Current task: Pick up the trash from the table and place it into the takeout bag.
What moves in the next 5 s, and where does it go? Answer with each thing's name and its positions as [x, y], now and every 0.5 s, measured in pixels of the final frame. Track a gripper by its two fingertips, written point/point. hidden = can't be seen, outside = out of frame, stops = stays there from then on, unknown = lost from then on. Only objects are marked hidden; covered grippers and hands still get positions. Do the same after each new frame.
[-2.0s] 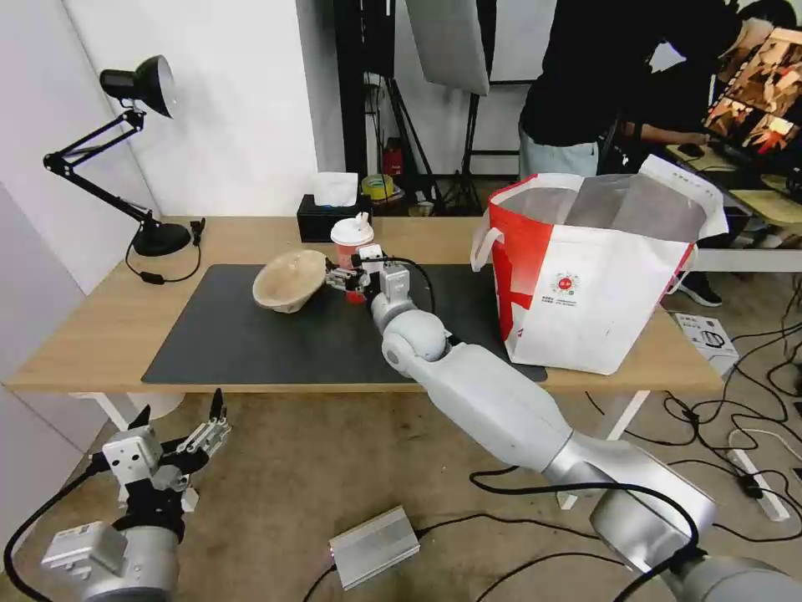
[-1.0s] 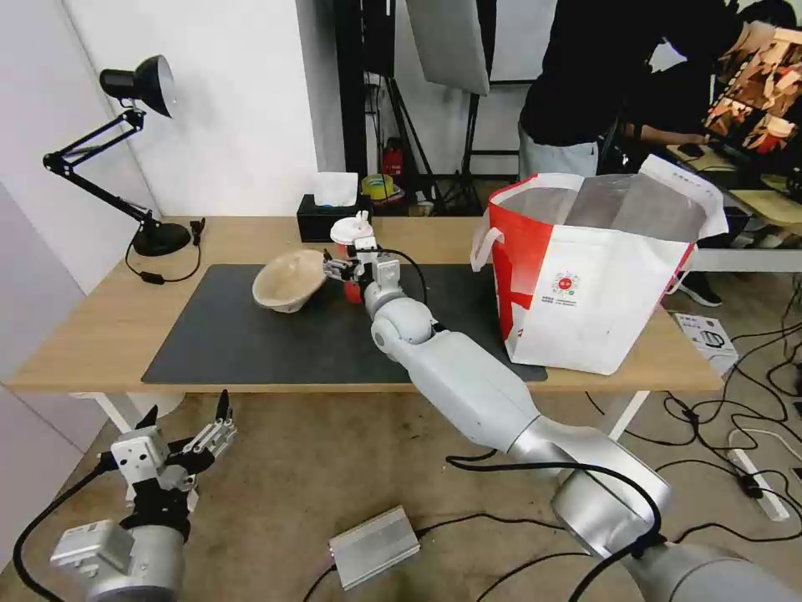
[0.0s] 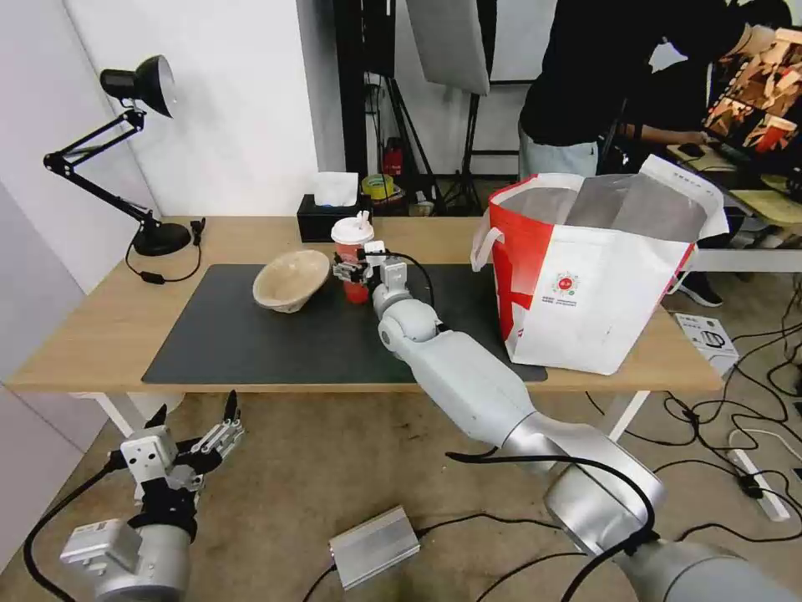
red drink cup with white lid: [355, 260] [358, 256] [363, 246] [395, 222] [424, 203] [475, 169] [526, 135] [570, 114] [595, 124] [602, 146] [592, 171]
robot's right gripper: [379, 247]/[337, 254] [368, 250]/[346, 254] [364, 239]/[361, 240] [391, 218]/[388, 218] [421, 197]/[419, 197] [466, 163]/[463, 163] [519, 130]/[516, 130] [563, 110]/[561, 110] [588, 123]/[586, 123] [596, 146]/[594, 146] [598, 155]/[576, 157]

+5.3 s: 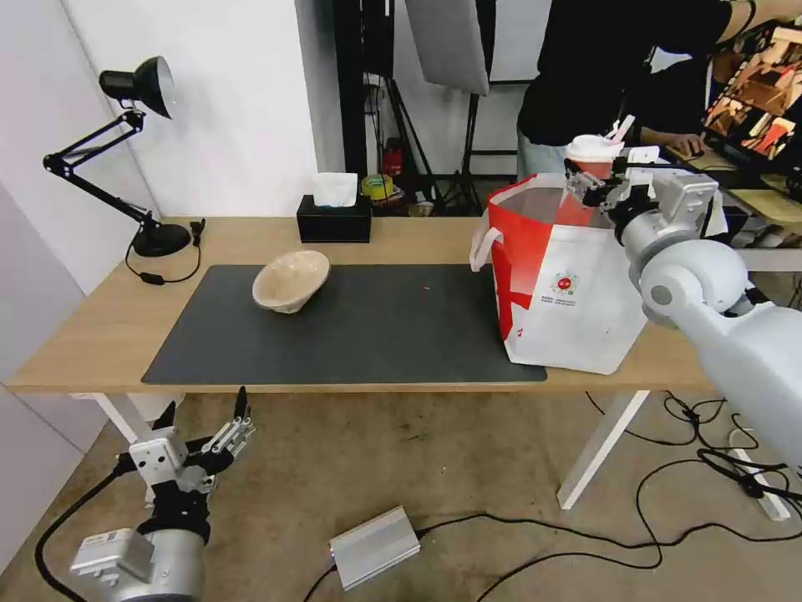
robot's right gripper: [607, 159]/[566, 162] [625, 162]/[564, 170] [661, 170]/[595, 191] [674, 158]/[605, 177] [658, 112]/[589, 113] [658, 177]/[590, 170] [638, 255]/[567, 251] [597, 327]/[527, 328] [576, 361]/[506, 367] [572, 369]/[502, 377] [577, 369]/[508, 376]

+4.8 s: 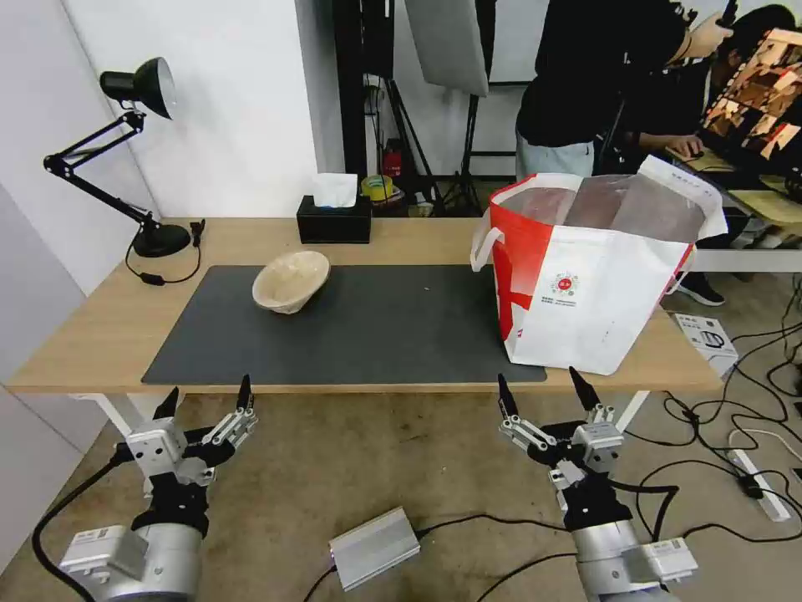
robot's left gripper: [174, 394]/[248, 379] [173, 395]/[247, 379] [172, 394]/[246, 379] [171, 393]/[245, 377] [178, 385]/[240, 360] [208, 352]/[248, 316] [229, 333]/[253, 288] [218, 336]/[245, 290] [213, 329]/[239, 285] [223, 321]/[246, 277] [245, 318]/[269, 276]
robot's right gripper: [572, 370]/[502, 378] [584, 377]/[514, 381] stops

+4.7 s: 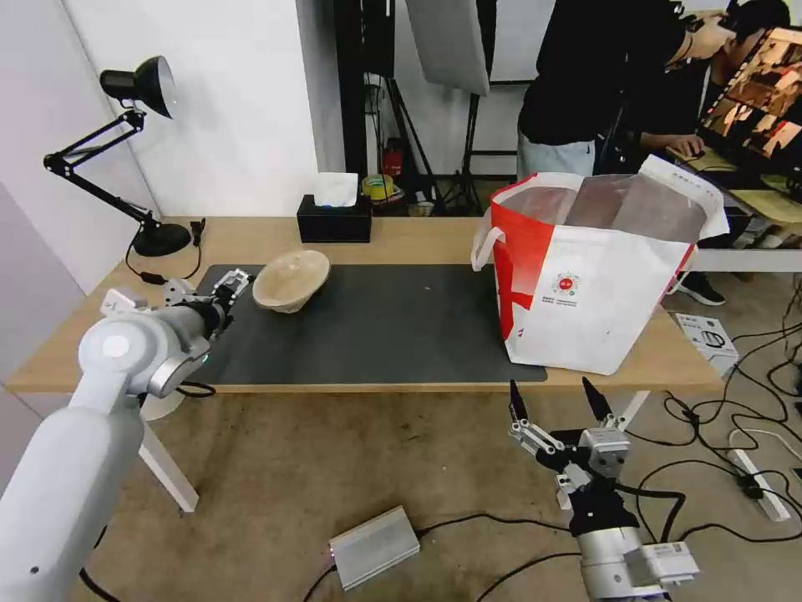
beige paper bowl: [291, 280] [291, 280] [291, 280] [291, 280] [291, 280] [291, 280] [293, 279] [297, 277] [301, 273] [295, 266] [306, 231]
robot's left gripper: [232, 318]/[255, 274] [255, 319]/[279, 278] [259, 316]/[282, 275] [256, 317]/[278, 277] [269, 317]/[291, 278] [273, 313]/[294, 274] [277, 313]/[297, 278] [281, 301]/[290, 285] [283, 294]/[283, 294] [270, 295]/[270, 294] [284, 240]/[285, 240]

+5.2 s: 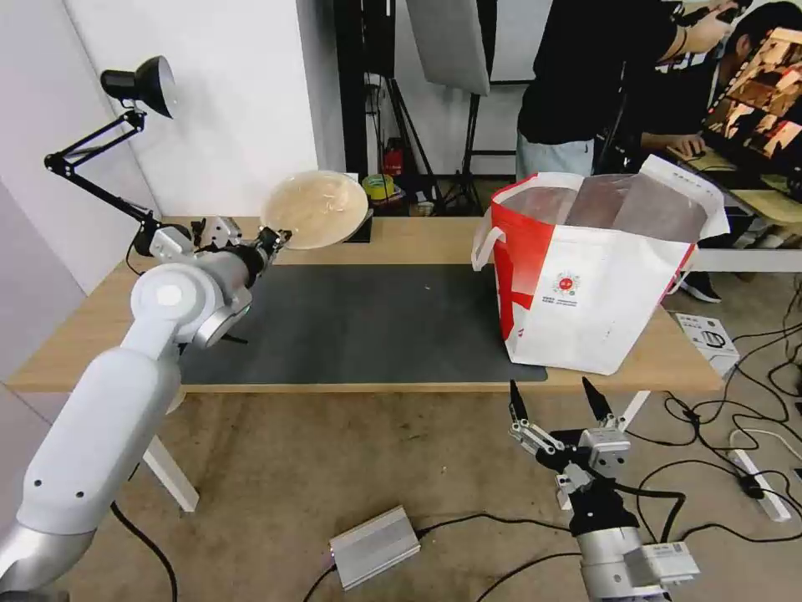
beige paper bowl: [315, 209] [347, 166] [410, 139] [465, 125] [510, 132] [546, 158] [559, 184] [564, 199] hidden hidden hidden
robot's left gripper: [290, 230]/[290, 230] [326, 183]/[326, 183] [379, 155]/[379, 155] [437, 144]/[438, 144] [476, 148]/[476, 148] [509, 176]/[509, 176] [521, 197]/[522, 197] [522, 202]/[524, 201] [507, 192]/[538, 191] [496, 157]/[554, 151] [434, 119]/[493, 114]

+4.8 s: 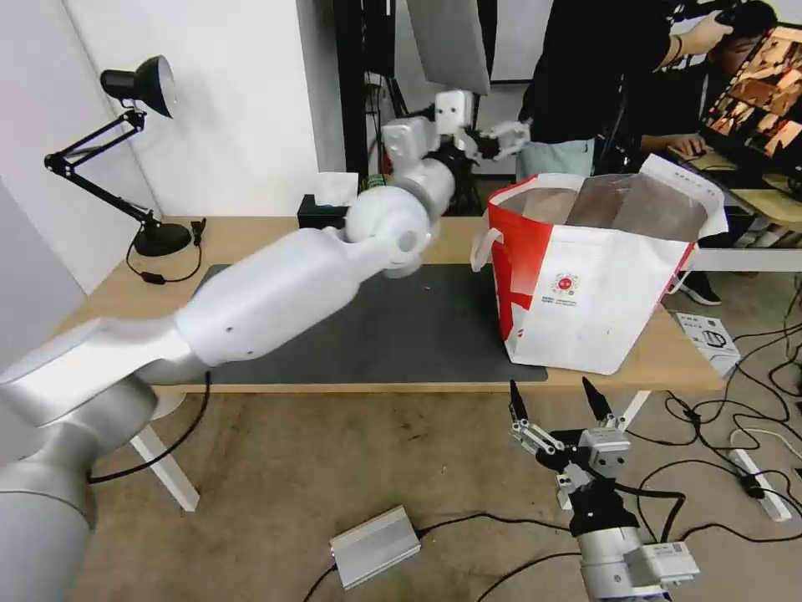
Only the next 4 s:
robot's left gripper: [467, 114]/[529, 109] [384, 148]/[438, 143] [330, 200]/[383, 199] [289, 236]/[344, 235] [262, 287]/[324, 289] [218, 328]/[288, 328] [197, 349]/[271, 347] [185, 366]/[260, 365] [179, 372]/[254, 370]

